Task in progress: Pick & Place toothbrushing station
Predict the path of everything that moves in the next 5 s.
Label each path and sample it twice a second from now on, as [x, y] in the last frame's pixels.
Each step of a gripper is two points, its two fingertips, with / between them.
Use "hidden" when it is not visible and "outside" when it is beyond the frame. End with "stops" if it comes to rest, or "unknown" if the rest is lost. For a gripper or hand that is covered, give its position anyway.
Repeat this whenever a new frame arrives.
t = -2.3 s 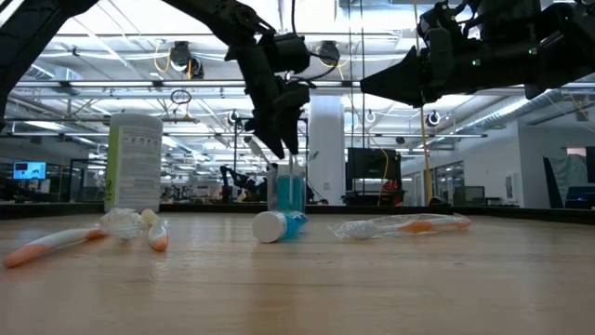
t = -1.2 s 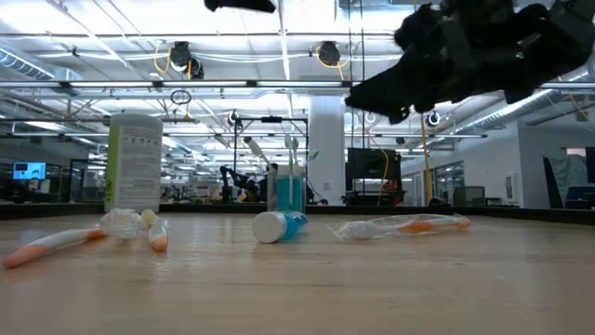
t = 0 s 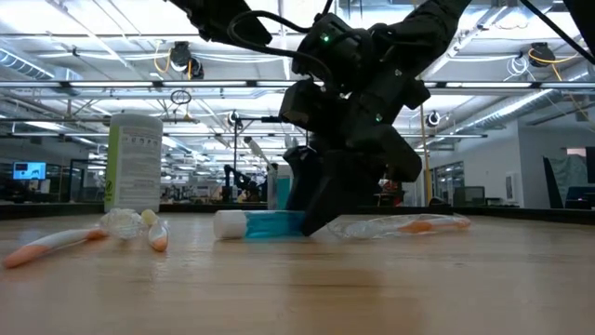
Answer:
small blue mouthwash bottle: [263, 224] [255, 225] [239, 224] [236, 224] [242, 215] [249, 203] [288, 179] [325, 100] [334, 85] stops
robot's left gripper: [266, 47]/[271, 39] [266, 46]/[271, 38] [266, 46]/[272, 38] [267, 46]/[272, 38] [267, 46]/[272, 38] [266, 46]/[272, 38] [266, 47]/[271, 39] [271, 61]/[280, 50] [297, 65]/[301, 57] [314, 67]/[321, 58] [314, 73]/[321, 64]
robot's right gripper: [311, 229]/[295, 225] [311, 222]/[292, 222] [292, 211]/[279, 213] [279, 228]/[263, 226] [278, 230]/[268, 228] [289, 204]/[280, 205] [323, 182]/[316, 185] [342, 108]/[339, 117] [351, 93]/[347, 103] stops

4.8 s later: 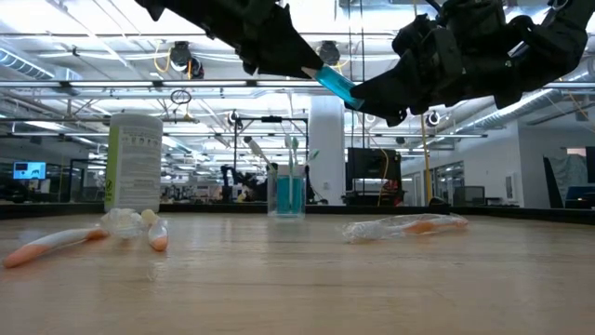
small blue mouthwash bottle: [333, 84] [333, 84] [332, 81] [291, 76] [273, 119] [276, 150] [278, 157] [275, 165] [277, 173] [282, 184] [284, 190]
robot's left gripper: [313, 73]/[321, 64] [316, 71]/[321, 62] [315, 64]/[318, 59] [276, 53]/[280, 49] [267, 105]/[272, 103] [269, 135]/[274, 133] [272, 143]/[277, 141] [269, 149]/[275, 148] [273, 157]/[279, 156] [274, 162]/[285, 159] [272, 134]/[286, 128]
robot's right gripper: [351, 91]/[347, 101] [351, 92]/[347, 101] [351, 94]/[347, 105] [355, 105]/[350, 117] stops

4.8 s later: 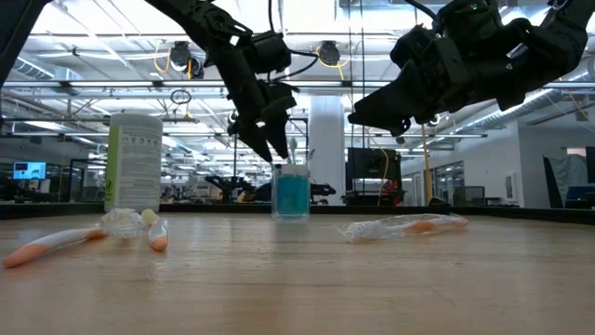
wrapped orange toothbrush: [405, 227] [405, 227] [405, 227] [405, 227] [399, 226] [349, 135] [329, 44] [326, 27] [324, 33] stops
robot's left gripper: [272, 160]/[286, 157] [274, 81]/[285, 70] [245, 56]/[251, 38] [237, 53]/[243, 34] [241, 60]/[247, 42] [241, 60]/[247, 42] [262, 35]/[259, 11] [292, 20]/outside [292, 3]/outside [314, 9]/outside [314, 6]/outside
robot's right gripper: [355, 105]/[350, 117] [356, 108]/[351, 119] [418, 157]/[400, 164] [449, 215]/[431, 213] [443, 229]/[434, 227] [380, 165]/[379, 165] [336, 54]/[336, 55] [336, 56]/[336, 57] stops

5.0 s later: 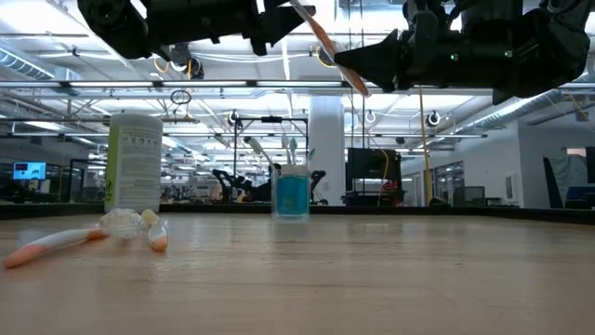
wrapped orange toothbrush: [323, 36] [321, 40] [305, 57] [284, 99] [287, 135] [292, 153] [291, 160] [287, 162] [283, 162] [279, 162] [277, 162]
robot's left gripper: [314, 6]/outside [315, 6]/outside [296, 25]/[296, 22] [288, 75]/[289, 73] [298, 109]/[298, 109] [303, 126]/[304, 125] [300, 130]/[303, 127] [295, 138]/[302, 133] [290, 130]/[304, 119] [282, 81]/[292, 64] [198, 118]/[200, 87]
robot's right gripper: [335, 60]/[335, 61] [335, 60]/[335, 61] [335, 67]/[335, 69] [336, 82]/[336, 84] [336, 82]/[336, 85] [336, 84]/[336, 86] [336, 84]/[336, 86] [336, 85]/[336, 87] stops

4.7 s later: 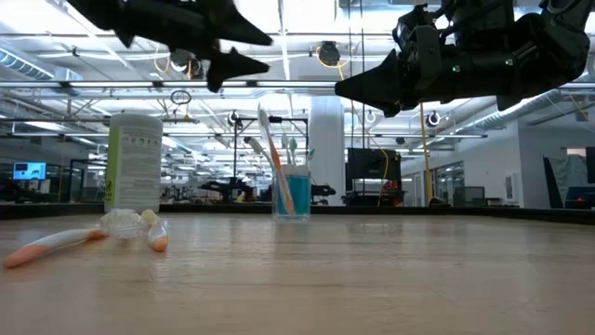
orange and white toothbrush: [67, 240] [67, 240] [67, 240] [67, 240] [103, 198] [139, 156] [175, 114] [219, 89] [248, 91] [276, 107] [303, 123]
robot's left gripper: [270, 68]/[273, 43] [140, 167]/[150, 143] [98, 238]/[118, 230] [76, 245]/[104, 241] [94, 243]/[102, 242] [147, 194]/[151, 191] [230, 72]/[233, 68] [256, 42]/[259, 37] [274, 42]/[278, 39] [298, 49]/[301, 46] [310, 72]/[314, 69]

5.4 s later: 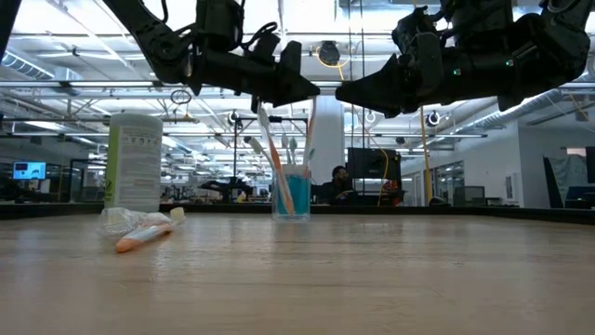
orange and white toothbrush: [308, 140] [302, 156] [297, 164] [298, 171] [299, 178] stops
orange and white toothbrush: [151, 233] [151, 233] [151, 233] [151, 233] [151, 233] [151, 233] [151, 233] [151, 233] [171, 233] [206, 233] [227, 233]
crumpled clear plastic wrapper: [128, 224] [128, 224] [128, 224] [128, 224] [128, 224] [128, 224] [128, 224] [128, 224] [146, 225] [174, 226] [192, 227]
robot's left gripper: [316, 93]/[319, 90] [315, 106]/[319, 103] [313, 114]/[316, 112] [308, 127]/[312, 125] [307, 129]/[311, 127] [302, 122]/[314, 117] [272, 105]/[280, 95] [190, 151]/[198, 140] [157, 202]/[147, 211] [181, 219]/[173, 224] [239, 198]/[240, 197]

